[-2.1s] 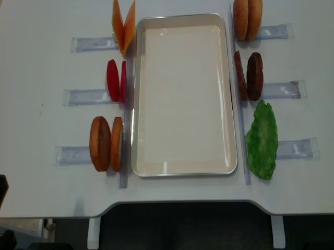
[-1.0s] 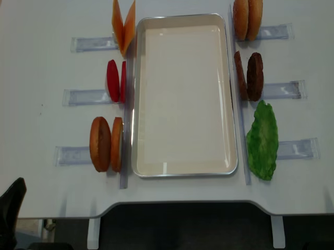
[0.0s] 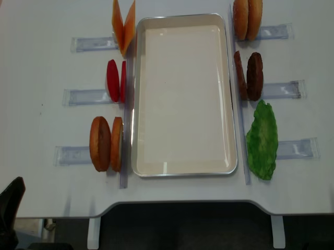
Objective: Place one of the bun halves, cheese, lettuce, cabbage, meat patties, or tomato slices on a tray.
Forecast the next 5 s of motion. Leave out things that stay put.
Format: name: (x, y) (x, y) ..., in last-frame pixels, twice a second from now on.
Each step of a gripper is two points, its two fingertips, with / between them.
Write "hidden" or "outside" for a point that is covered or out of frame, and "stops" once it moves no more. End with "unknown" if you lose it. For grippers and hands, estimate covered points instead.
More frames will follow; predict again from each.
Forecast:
black gripper: (21, 178)/(0, 178) (24, 165)/(0, 166) (28, 153)/(0, 154) (31, 141)/(0, 143) (35, 131)/(4, 134) (40, 121)/(8, 126) (62, 123)/(31, 127) (90, 130)/(60, 133) (119, 137)/(90, 138) (125, 137)/(97, 138) (131, 141)/(104, 141)

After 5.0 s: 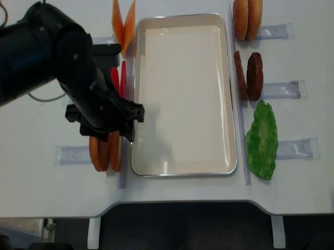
bun half: (117, 144) (117, 144) (116, 144) (115, 144) (113, 146) (112, 150) (118, 132) (138, 117) (152, 111) (162, 107) (173, 103)
black gripper: (131, 141)/(105, 141) (128, 143)/(105, 143) (125, 144)/(106, 144) (121, 146)/(106, 145) (113, 149)/(103, 147) (112, 151)/(102, 148) (117, 132)/(106, 130) (135, 116)/(125, 116) (148, 111)/(139, 112) (157, 107)/(149, 110) (167, 104)/(160, 109)

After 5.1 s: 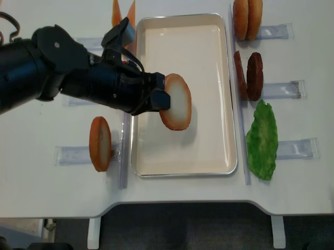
bun half: (175, 102) (183, 113) (187, 118) (187, 119) (184, 121) (182, 124) (181, 126) (181, 128) stops
black gripper: (170, 103)/(163, 108) (178, 113)/(172, 118) (181, 117)/(175, 122) (184, 117)/(174, 125) (186, 119)/(170, 129) (174, 120)/(154, 128) (150, 119)/(127, 122) (127, 117)/(99, 116) (98, 106)/(68, 103) (56, 87)/(32, 86) (1, 83)/(0, 83)

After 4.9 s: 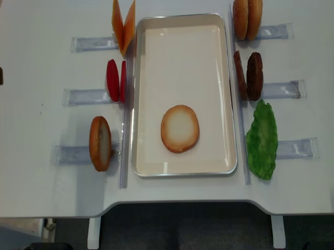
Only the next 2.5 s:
black gripper: (2, 83)/(0, 83) (6, 132)/(0, 133) (22, 170)/(0, 170) (25, 176)/(0, 176) (22, 175)/(0, 175) (20, 175)/(0, 175)

